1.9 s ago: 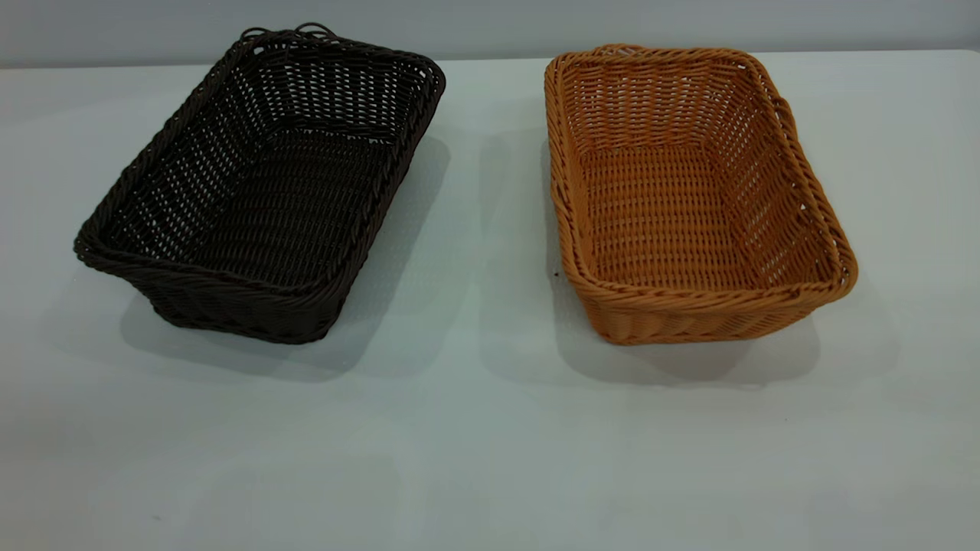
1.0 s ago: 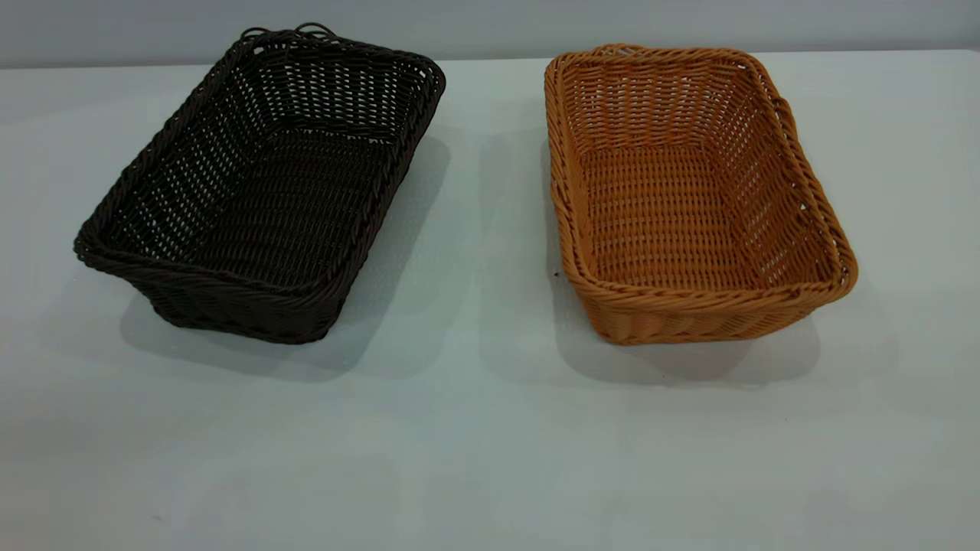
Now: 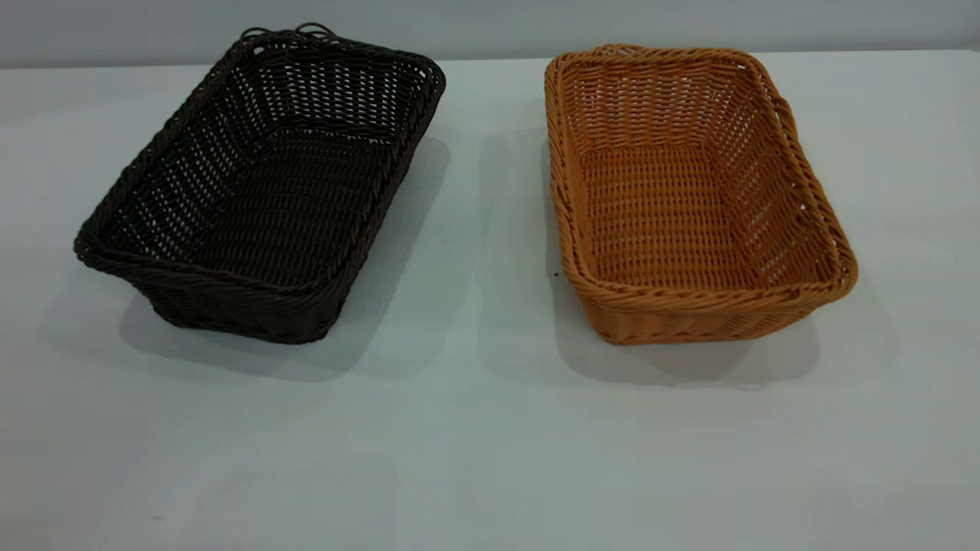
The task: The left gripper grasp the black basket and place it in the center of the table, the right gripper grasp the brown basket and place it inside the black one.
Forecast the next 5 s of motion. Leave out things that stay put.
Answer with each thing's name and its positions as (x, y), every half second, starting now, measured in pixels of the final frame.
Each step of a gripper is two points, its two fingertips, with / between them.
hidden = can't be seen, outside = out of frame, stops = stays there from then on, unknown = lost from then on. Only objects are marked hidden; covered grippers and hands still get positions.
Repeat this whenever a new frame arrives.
black wicker basket: (265, 185) (265, 185) (265, 185) (265, 185) (265, 185) (265, 185) (268, 184) (277, 176) (282, 170) (284, 168) (296, 162)
robot's left gripper: outside outside outside outside outside/(40, 221) (29, 303)/(69, 246) (44, 315)/(80, 265) (76, 305)/(109, 258) (90, 321)/(126, 273) (100, 240)/(134, 191) (182, 277)/(215, 234)
robot's right gripper: outside (973, 133)/outside (800, 107)/(862, 170) (716, 151)/(752, 231) (667, 290)/(702, 362) (678, 258)/(711, 325) (663, 270)/(692, 331) (667, 290)/(695, 348) (673, 291)/(702, 348) (673, 291)/(701, 348) (688, 295)/(718, 351)

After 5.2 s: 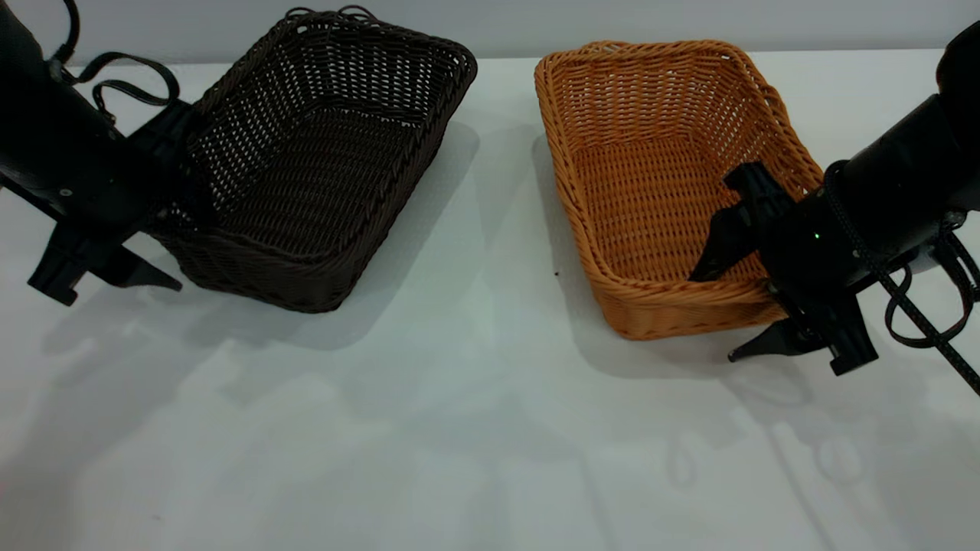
black wicker basket: (305, 159) (302, 162) (306, 171) (366, 203) (433, 228) (455, 255) (455, 258) (455, 259) (456, 257) (460, 255) (464, 254)
brown wicker basket: (689, 190) (676, 165) (700, 120) (771, 22) (717, 83) (681, 151) (650, 136) (502, 174) (446, 190) (457, 203) (469, 208)
robot's left gripper: (182, 279)/(215, 236) (184, 301)/(215, 261) (196, 279)/(204, 268) (192, 238)/(202, 233) (282, 222)/(290, 220) (309, 236)/(320, 234) (237, 118)/(298, 112) outside outside outside outside
robot's right gripper: (697, 297)/(727, 352) (689, 270)/(716, 323) (674, 286)/(685, 309) (789, 111)/(804, 134) (857, 145)/(881, 158) (856, 197)/(880, 198) (837, 182)/(861, 184) (655, 192)/(679, 191) (623, 238)/(647, 237) (596, 195)/(670, 195) outside

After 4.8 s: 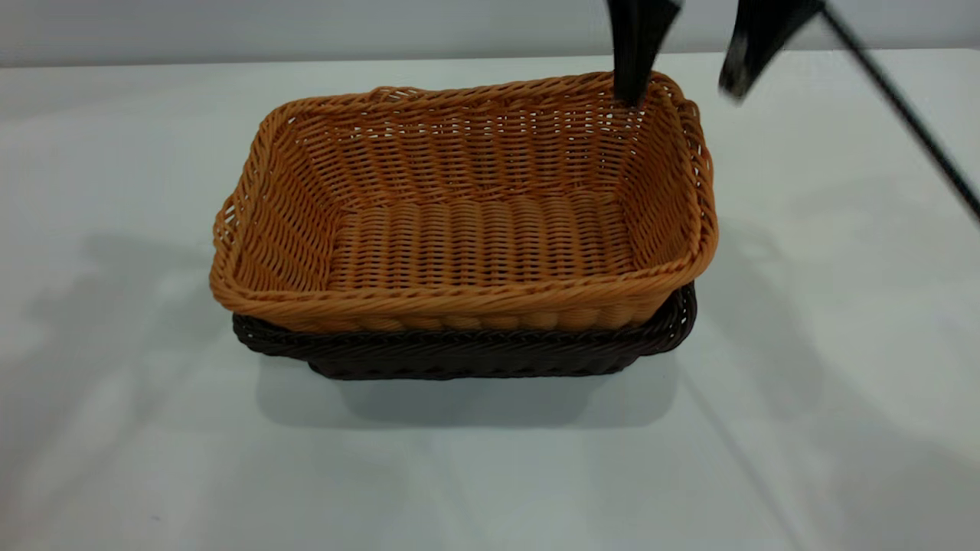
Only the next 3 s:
robot's right gripper: (630, 99)/(709, 96) outside outside outside outside outside outside

